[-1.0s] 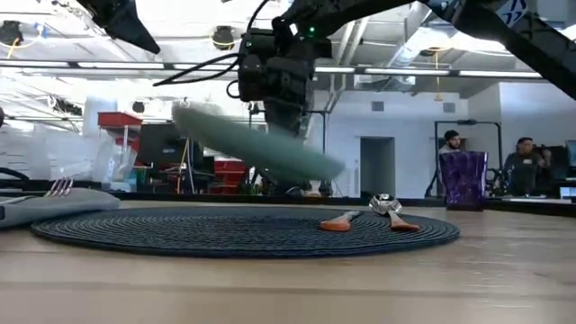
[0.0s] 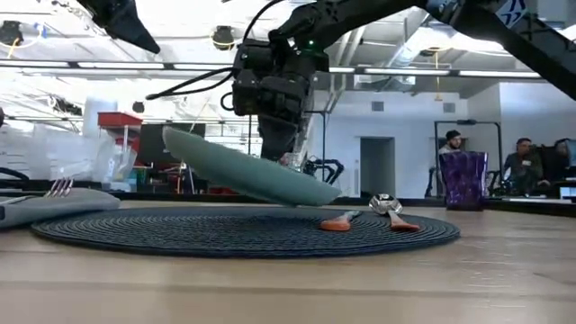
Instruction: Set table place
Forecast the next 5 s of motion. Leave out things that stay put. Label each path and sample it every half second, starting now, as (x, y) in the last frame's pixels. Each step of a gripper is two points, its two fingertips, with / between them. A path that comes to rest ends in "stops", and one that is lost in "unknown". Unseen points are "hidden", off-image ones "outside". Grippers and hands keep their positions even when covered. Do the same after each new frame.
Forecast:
pale green plate: (251, 170) (250, 188) (248, 202) stops
purple translucent cup: (464, 181) (464, 181) (464, 181) (464, 181) (464, 181) (464, 181) (464, 181) (453, 180) (421, 177) (399, 177) (397, 178)
left gripper: (159, 51)/(113, 38) (159, 52)/(113, 38) (159, 52)/(113, 39) (157, 52)/(108, 39) (155, 52)/(104, 39) (154, 52)/(102, 40) stops
right gripper: (273, 174)/(275, 181) (298, 175)/(302, 177) (330, 173)/(335, 172) (388, 163)/(392, 161) (445, 153)/(450, 150) (466, 138)/(470, 135) (448, 153)/(453, 151) (446, 160)/(449, 159) (420, 154)/(422, 154) (400, 156)/(403, 154) (402, 136)/(410, 137)

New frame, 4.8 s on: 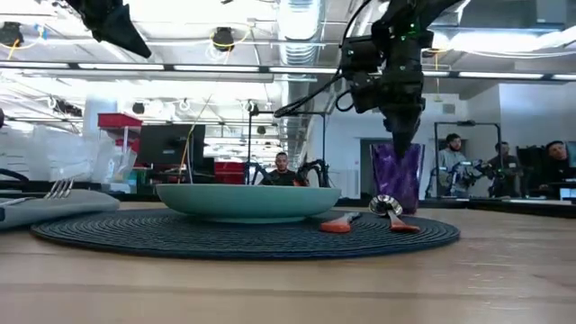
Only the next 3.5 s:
left gripper: (150, 56)/(99, 42) (149, 33)/(95, 32) (143, 26)/(88, 36) (130, 69)/(74, 89) (150, 75)/(95, 105) (161, 84)/(106, 123) stops
right gripper: (399, 159)/(402, 157) (407, 100)/(421, 106) (420, 59)/(447, 78) (446, 95)/(495, 139) (446, 130)/(514, 165) (448, 149)/(523, 177) (451, 156)/(526, 183) (450, 156)/(526, 183)

